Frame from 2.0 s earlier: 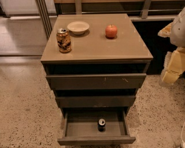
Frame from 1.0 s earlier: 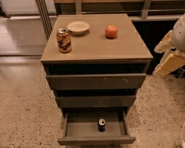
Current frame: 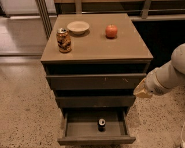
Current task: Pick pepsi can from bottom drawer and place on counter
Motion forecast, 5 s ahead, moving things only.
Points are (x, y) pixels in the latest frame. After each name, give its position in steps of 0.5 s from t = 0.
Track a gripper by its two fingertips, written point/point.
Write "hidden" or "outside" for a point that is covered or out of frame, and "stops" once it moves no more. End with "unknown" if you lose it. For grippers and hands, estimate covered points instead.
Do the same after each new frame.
robot gripper with yellow fingers: (134, 92)/(134, 94) (131, 101)/(131, 103) (129, 109)/(130, 111) (128, 111)/(129, 113) (126, 114)/(126, 116) (125, 115)/(125, 117) (124, 116)/(124, 118) (118, 117)/(118, 119) (114, 117)/(114, 119) (113, 119)/(113, 120) (112, 121)/(112, 123)

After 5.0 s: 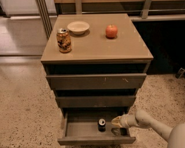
blue Pepsi can: (101, 125) (101, 125) (101, 125) (101, 125) (101, 125) (101, 124) (101, 124) (102, 124) (103, 121) (104, 119) (104, 118)
robot gripper with yellow fingers: (112, 121)/(112, 123) (110, 119)/(109, 127) (108, 117)/(107, 130) (106, 115)/(105, 132) (104, 113)/(103, 134) (101, 116)/(100, 129) (100, 117)/(99, 127) (101, 117)/(99, 127) (102, 114)/(100, 125) (103, 112)/(101, 123) (103, 110)/(101, 122)

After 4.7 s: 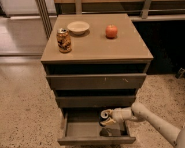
blue Pepsi can: (104, 119) (105, 118) (105, 115) (105, 111) (106, 109) (102, 99) (99, 83) (98, 72) (103, 66) (112, 57) (124, 46)
robot gripper with yellow fingers: (103, 112)/(101, 123) (103, 110)/(102, 122) (103, 105)/(101, 120) (103, 101)/(100, 117) (103, 98)/(101, 115) (100, 87)/(97, 106) (98, 69)/(93, 91) (97, 57)/(91, 81) (101, 52)/(96, 75) (110, 44)/(105, 64) (123, 34)/(116, 52)

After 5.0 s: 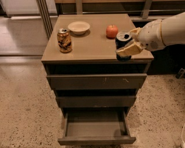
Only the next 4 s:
blue Pepsi can: (124, 46) (130, 42) (133, 39) (132, 39) (130, 40) (128, 41) (127, 43) stops
robot gripper with yellow fingers: (123, 34)/(116, 52) (130, 30)/(123, 46) (133, 29)/(126, 43) (132, 30)/(125, 42) (129, 31)/(123, 42) (127, 32)/(121, 42) (127, 34)/(121, 44) stops

